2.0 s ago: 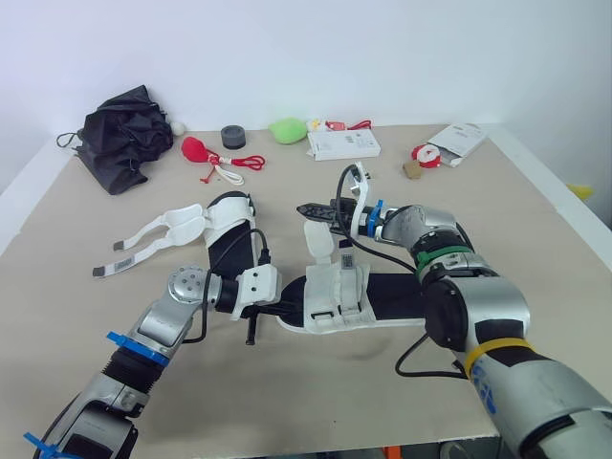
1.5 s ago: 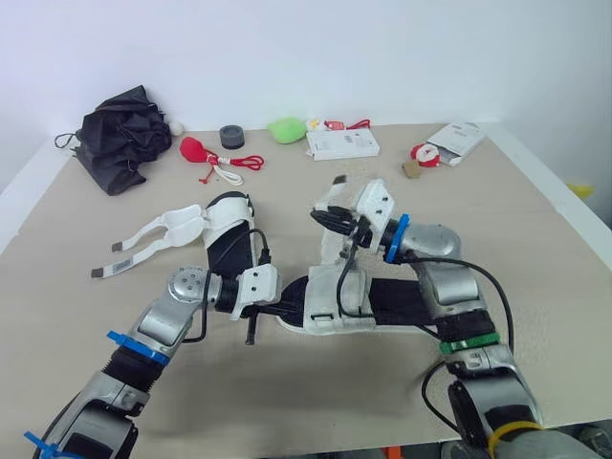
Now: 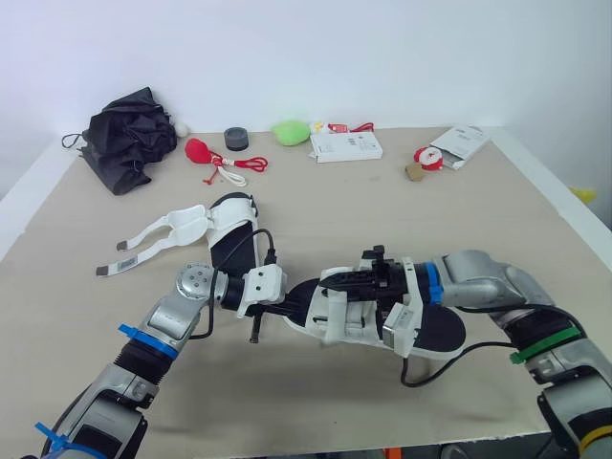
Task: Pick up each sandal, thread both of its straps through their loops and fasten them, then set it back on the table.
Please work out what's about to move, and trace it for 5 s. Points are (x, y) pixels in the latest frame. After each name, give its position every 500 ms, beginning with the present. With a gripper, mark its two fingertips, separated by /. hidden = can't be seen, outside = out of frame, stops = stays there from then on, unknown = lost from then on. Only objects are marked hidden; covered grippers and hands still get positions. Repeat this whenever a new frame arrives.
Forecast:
black sandal with white straps: (373, 316) (373, 317) (373, 318) (374, 319) (371, 314) (368, 310) stops
right gripper: (319, 282)/(319, 285) (351, 267)/(359, 304) (372, 275)/(380, 333) (352, 358)/(336, 388) (345, 349)/(329, 378) (338, 340)/(322, 368) (332, 354)/(330, 359) (319, 261)/(319, 264) (323, 276)/(322, 279) (326, 292)/(325, 295) (327, 301)/(326, 304)

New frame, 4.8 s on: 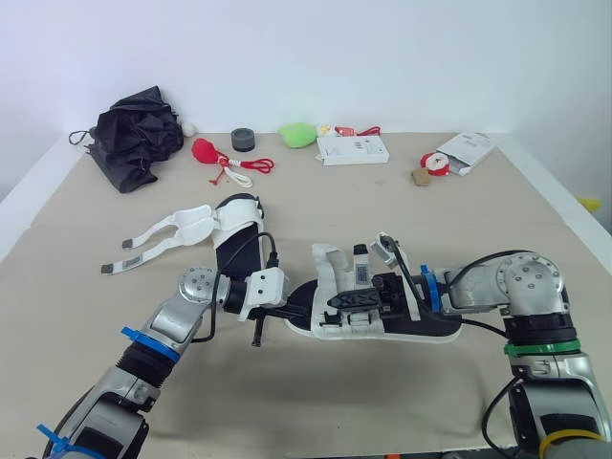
right gripper: (328, 301)/(327, 304) (326, 302)/(325, 305) (324, 305)/(323, 308) (324, 312)/(323, 315) (322, 314)/(322, 317) (317, 297)/(316, 300) (320, 295)/(319, 298) (320, 306)/(319, 308) (325, 313)/(323, 318) (333, 322)/(327, 334) (342, 331)/(331, 351)

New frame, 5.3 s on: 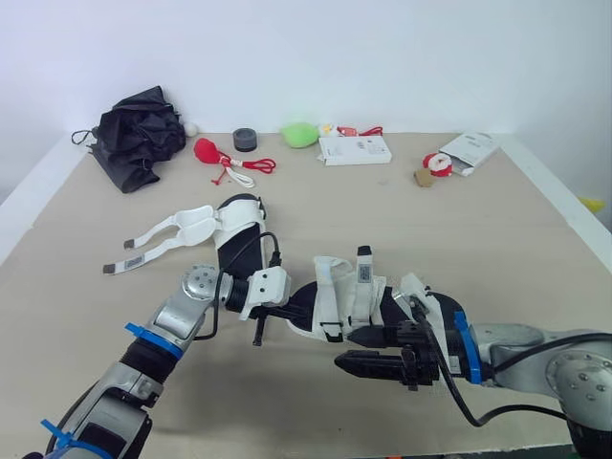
left gripper: (320, 312)/(320, 317) (320, 311)/(320, 316) (319, 311)/(319, 316) (318, 311)/(318, 316) (318, 311)/(318, 316) (318, 312)/(318, 316) (320, 311)/(320, 316) (320, 311)/(320, 316) (320, 311)/(320, 316) (320, 312)/(320, 317) (308, 294)/(307, 298)
right gripper: (347, 336)/(334, 360) (345, 336)/(331, 360) (342, 337)/(327, 359) (338, 335)/(322, 357) (326, 337)/(321, 344) (319, 354)/(317, 358) (310, 313)/(309, 317) (315, 284)/(314, 287) (328, 265)/(327, 268) (351, 245)/(351, 248) (392, 265)/(390, 287)

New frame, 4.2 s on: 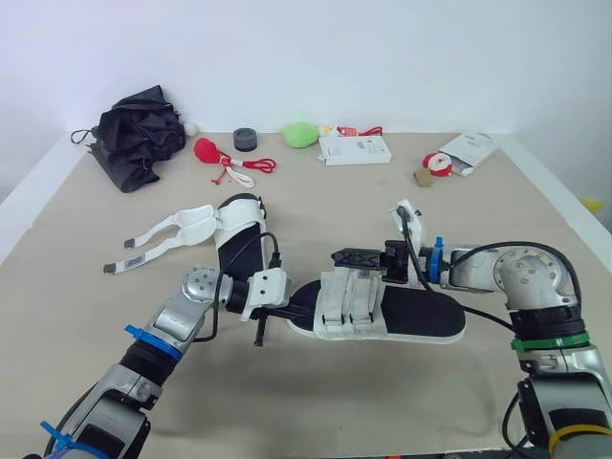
black sandal with white straps: (374, 309) (377, 310) (375, 309) (377, 309) (379, 306) (420, 282) (481, 244) (490, 238) stops
left gripper: (320, 312)/(320, 317) (320, 312)/(320, 317) (299, 282)/(298, 286) (276, 271)/(275, 273) (271, 277)/(271, 280) (270, 270)/(269, 274) (269, 261)/(269, 265) (266, 250)/(266, 254) (262, 234)/(265, 242) (257, 220)/(272, 239) (258, 219)/(284, 239)
right gripper: (332, 254)/(332, 257) (364, 239)/(364, 242) (410, 282)/(406, 317) (387, 320)/(376, 342) (366, 321)/(362, 326) (398, 279)/(395, 283) (455, 219)/(452, 223) (466, 231)/(457, 237) (438, 247)/(422, 260) (390, 250)/(370, 273) (388, 251)/(367, 272)

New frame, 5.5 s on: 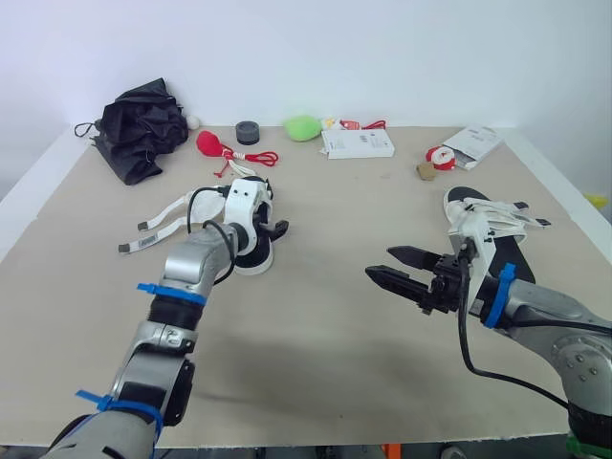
black sandal with white straps: (239, 224) (238, 218) (237, 213) (244, 214) (268, 251) (281, 275) (290, 281) (295, 283) stops
left gripper: (260, 206)/(288, 223) (256, 198)/(277, 209) (252, 190)/(266, 195) (261, 198)/(268, 200) (279, 261)/(283, 264) (285, 296)/(287, 299) (295, 304)/(298, 307) (302, 308)/(304, 311) stops
right gripper: (386, 250)/(365, 270) (387, 250)/(365, 269) (387, 250)/(364, 269) (387, 249)/(366, 271) (399, 251)/(382, 279) (393, 264)/(380, 286) (373, 281)/(367, 291) (355, 288)/(353, 292) (340, 280)/(339, 285) (338, 285)/(338, 289) (336, 289)/(336, 294)

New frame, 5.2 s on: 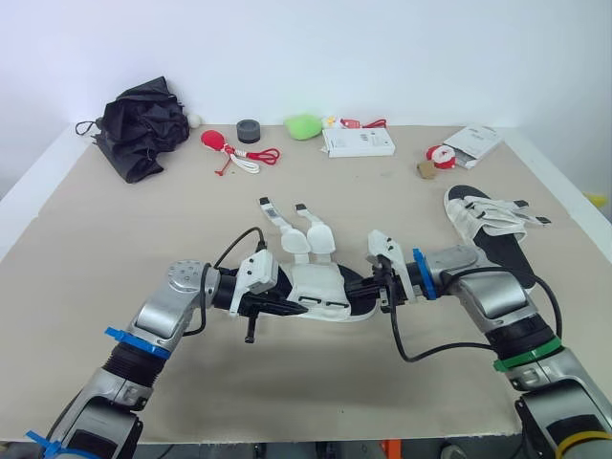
left gripper: (306, 307)/(309, 311) (306, 307)/(309, 310) (307, 307)/(310, 310) (284, 268)/(283, 271) (273, 233)/(265, 241) (294, 218)/(280, 233) (303, 209)/(289, 219) (304, 210)/(296, 217) (307, 216)/(304, 220) (312, 255)/(306, 274) (312, 295)/(300, 334)

